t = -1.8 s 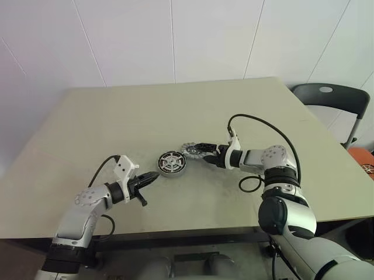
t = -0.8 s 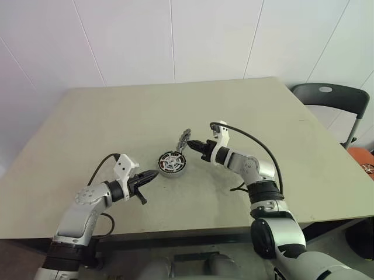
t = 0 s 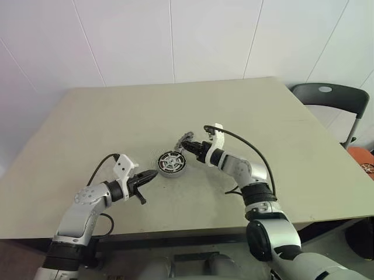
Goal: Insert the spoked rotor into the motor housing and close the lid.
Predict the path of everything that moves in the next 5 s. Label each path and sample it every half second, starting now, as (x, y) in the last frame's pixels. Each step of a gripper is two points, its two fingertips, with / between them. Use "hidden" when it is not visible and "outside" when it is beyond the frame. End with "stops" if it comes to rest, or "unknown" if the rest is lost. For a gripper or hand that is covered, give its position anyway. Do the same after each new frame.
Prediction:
gray round lid: (184, 142) (174, 137) (176, 136) (181, 135) (186, 134) (194, 148) (203, 160) (214, 162) stops
gray motor housing: (172, 164) (172, 164) (176, 162) (182, 160) (188, 157) (194, 164) (200, 169) (205, 167) stops
left gripper: (158, 171)/(157, 173) (158, 169)/(157, 171) (158, 169)/(157, 171) (159, 169)/(158, 171) (160, 169)/(159, 171) (162, 169)/(161, 171) (163, 168)/(162, 170) (165, 168)/(163, 170) (167, 167)/(166, 169) (171, 165)/(170, 167) (171, 165)/(170, 166)
right gripper: (181, 143)/(183, 146) (178, 149)/(180, 151) (182, 146)/(182, 149) (188, 143)/(187, 146) (195, 141)/(193, 143) (205, 152)/(204, 155) (210, 162)/(211, 169) (207, 157)/(205, 173) (209, 145)/(202, 159) (220, 152)/(212, 167) (218, 154)/(211, 167)

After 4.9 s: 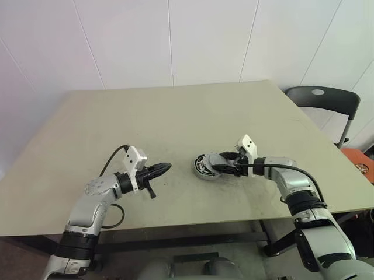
gray round lid: (218, 163) (214, 162) (209, 162) (203, 164) (205, 164) (210, 167) (214, 167) (214, 169) (212, 169) stops
gray motor housing: (208, 167) (207, 167) (206, 167) (208, 169) (210, 170) (212, 171) (213, 171) (214, 172) (212, 172) stops
right gripper: (219, 154)/(212, 167) (215, 153)/(208, 167) (210, 153)/(205, 168) (203, 154)/(199, 171) (205, 153)/(200, 170) (210, 157)/(206, 173) (214, 157)/(210, 173) (215, 159)/(210, 174) (213, 159)/(207, 174) stops

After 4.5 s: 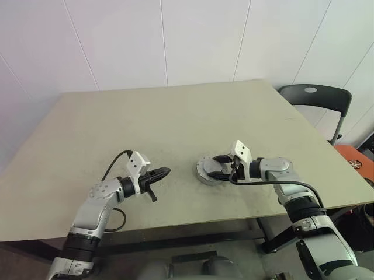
gray round lid: (212, 168) (210, 168) (209, 168) (208, 169) (210, 170) (211, 171) (211, 171) (214, 173) stops
gray motor housing: (211, 171) (210, 171) (209, 171) (210, 173) (211, 174) (211, 175) (211, 175) (214, 176) stops
right gripper: (212, 158)/(207, 174) (210, 158)/(206, 174) (208, 158)/(204, 174) (208, 159)/(204, 175) (210, 160)/(206, 177) (211, 161)/(207, 177) (210, 161)/(206, 178) (214, 162)/(210, 179) stops

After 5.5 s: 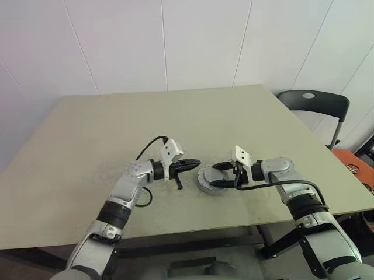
gray round lid: (213, 176) (213, 177) (214, 178) (216, 178) (216, 178) (211, 177) (205, 176) (197, 174) (189, 163) (191, 141) (191, 140)
gray motor housing: (213, 180) (213, 180) (214, 181) (216, 181) (216, 181) (211, 180) (205, 179) (197, 177) (189, 167) (191, 145) (191, 144)
left gripper: (200, 162)/(199, 163) (214, 173)/(213, 175) (216, 175)/(215, 177) (216, 176)/(215, 178) (216, 177)/(215, 179) (214, 177)/(213, 179) (210, 174)/(209, 176) (202, 161)/(201, 163) (187, 142)/(185, 147) (169, 136)/(168, 143) (179, 136)/(176, 146)
right gripper: (212, 166)/(209, 183) (212, 166)/(209, 183) (214, 167)/(210, 185) (223, 164)/(217, 175) (227, 168)/(225, 173) (213, 172)/(219, 178) (209, 167)/(214, 175) (204, 164)/(210, 172) (198, 154)/(203, 163) (202, 135)/(203, 146) (202, 134)/(203, 145)

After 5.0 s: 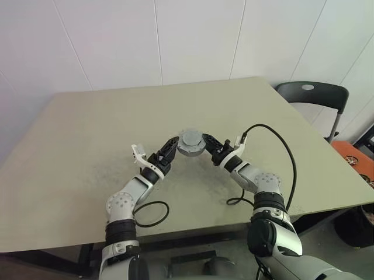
gray round lid: (191, 140) (190, 141) (190, 140) (183, 136) (154, 141) (124, 146) (103, 150) (106, 150) (110, 148) stops
gray motor housing: (191, 144) (190, 145) (190, 144) (183, 140) (154, 145) (125, 149) (104, 153) (107, 152) (111, 151) stops
left gripper: (179, 136)/(176, 146) (191, 136)/(187, 147) (189, 137)/(186, 147) (181, 133)/(178, 143) (154, 135)/(150, 147) (126, 137)/(122, 150) (104, 141)/(100, 154) (96, 140)/(91, 156) (106, 133)/(105, 151) (134, 136)/(149, 148) (144, 141)/(161, 154)
right gripper: (202, 134)/(203, 145) (201, 135)/(202, 146) (202, 132)/(203, 145) (196, 128)/(197, 143) (196, 128)/(196, 141) (196, 127)/(196, 139) (196, 127)/(194, 138) (193, 129)/(194, 138) (196, 130)/(195, 139) (212, 129)/(199, 141) (216, 128)/(201, 140)

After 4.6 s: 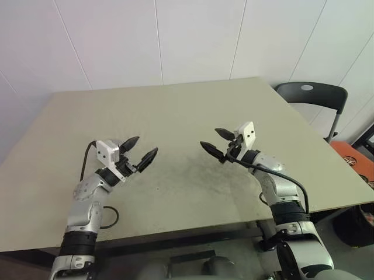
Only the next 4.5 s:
left gripper: (139, 136)/(158, 148) (145, 142)/(162, 155) (146, 142)/(162, 156) (146, 143)/(164, 157) (148, 143)/(165, 157) stops

